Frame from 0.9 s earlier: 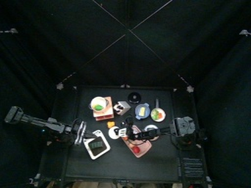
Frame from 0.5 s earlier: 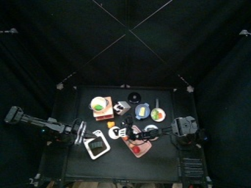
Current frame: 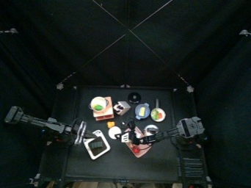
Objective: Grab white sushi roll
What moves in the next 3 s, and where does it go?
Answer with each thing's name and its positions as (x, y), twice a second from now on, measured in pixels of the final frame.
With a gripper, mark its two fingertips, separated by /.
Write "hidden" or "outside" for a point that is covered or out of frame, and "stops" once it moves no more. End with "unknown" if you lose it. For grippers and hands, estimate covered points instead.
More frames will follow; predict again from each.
robot's right gripper: (115, 135)/(121, 134) (121, 135)/(128, 134) (123, 138)/(131, 134) (127, 136)/(133, 130) (130, 135)/(136, 129) stops

